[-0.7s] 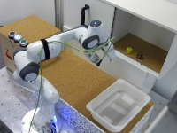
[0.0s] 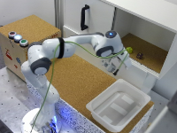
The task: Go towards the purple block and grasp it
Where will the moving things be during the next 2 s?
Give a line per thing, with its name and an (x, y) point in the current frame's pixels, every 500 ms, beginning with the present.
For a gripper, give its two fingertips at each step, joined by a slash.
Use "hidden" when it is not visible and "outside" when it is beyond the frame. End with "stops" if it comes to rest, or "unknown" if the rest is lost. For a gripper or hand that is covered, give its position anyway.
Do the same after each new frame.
gripper: (127, 65)/(120, 59) (138, 62)/(129, 57) (140, 57)/(131, 52) (141, 56)/(132, 51) (145, 56)/(136, 51)

